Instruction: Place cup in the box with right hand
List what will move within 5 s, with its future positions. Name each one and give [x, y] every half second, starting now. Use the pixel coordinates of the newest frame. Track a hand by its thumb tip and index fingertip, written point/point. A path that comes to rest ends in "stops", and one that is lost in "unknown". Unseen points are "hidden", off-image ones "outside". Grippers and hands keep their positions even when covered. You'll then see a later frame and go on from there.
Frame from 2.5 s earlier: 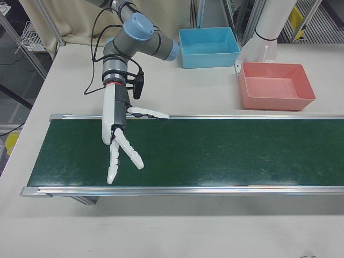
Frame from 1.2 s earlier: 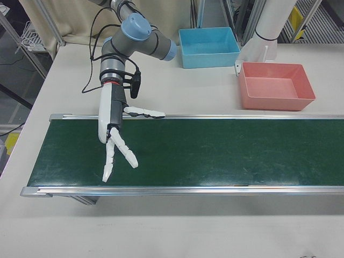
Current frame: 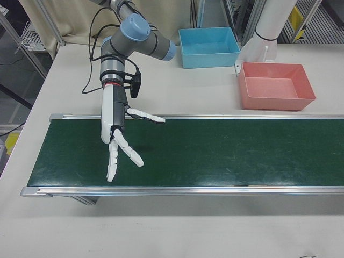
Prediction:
white robot hand: [164, 121]/[141, 166] [151, 117]/[137, 167] [141, 114]/[134, 168] [153, 117]/[140, 165] [162, 119]/[144, 163] [163, 117]/[144, 164] [163, 116]/[139, 168] [164, 116]/[138, 169] [164, 116]/[139, 170] stops

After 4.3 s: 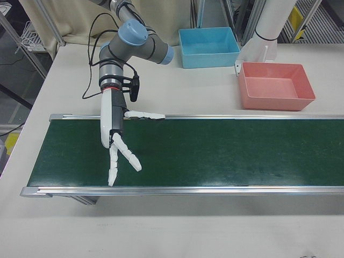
white robot hand: [164, 117]/[140, 170] [165, 116]/[141, 170] [166, 115]/[142, 170] [167, 115]/[143, 170] [168, 115]/[144, 170] [168, 116]/[145, 171] [169, 116]/[146, 171] [171, 116]/[148, 171] [173, 117]/[151, 172] [175, 117]/[153, 172] [176, 117]/[156, 172]

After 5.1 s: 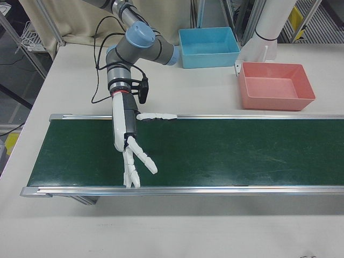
white robot hand: [176, 117]/[156, 173] [177, 118]/[156, 173] [177, 118]/[156, 173] [177, 118]/[157, 173] [179, 118]/[159, 173] [180, 118]/[161, 173] [182, 118]/[163, 174] [183, 119]/[164, 174] [184, 119]/[166, 174] [188, 118]/[171, 174] [191, 117]/[176, 174]

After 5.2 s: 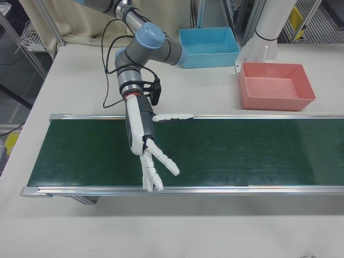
blue plastic cup: hidden hidden hidden [343, 142] [339, 141] [335, 140] [331, 139] [326, 139] [320, 139] [313, 139] [306, 139]
white robot hand: [193, 116]/[178, 174] [200, 117]/[187, 174] [206, 117]/[196, 174] [213, 118]/[206, 174] [220, 115]/[215, 170] [228, 113]/[223, 167] [235, 111]/[232, 163] [243, 110]/[242, 161] [248, 111]/[250, 159] stops

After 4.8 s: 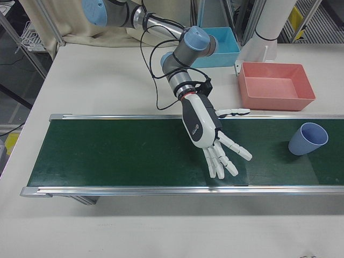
blue plastic cup: [309, 139] [301, 139] [295, 139] [288, 139] [281, 139] [274, 139] [266, 139] [259, 139] [257, 133] [264, 120] [270, 107]
white robot hand: [249, 111]/[251, 159] [249, 111]/[251, 159] [249, 112]/[251, 159] [249, 114]/[251, 161] [253, 115]/[256, 161] [256, 116]/[260, 162] [258, 116]/[262, 161] [260, 117]/[264, 160] [262, 112]/[270, 153] [264, 102]/[281, 138] [266, 92]/[292, 123]

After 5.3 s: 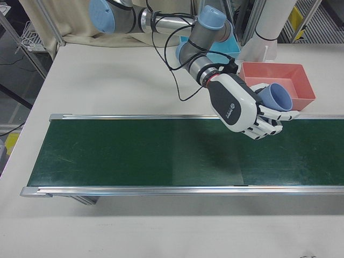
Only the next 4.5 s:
blue plastic cup: [274, 98] [278, 86] [282, 74] [284, 68] [281, 69] [279, 71] [268, 77] [261, 80] stops
white robot hand: [267, 85]/[298, 113] [272, 75]/[301, 99] [277, 64]/[303, 85] [281, 58]/[304, 77] [282, 59]/[303, 80] [284, 59]/[303, 82] [286, 52]/[307, 80] [279, 56]/[298, 91] [259, 79]/[268, 122] [240, 101]/[239, 152]

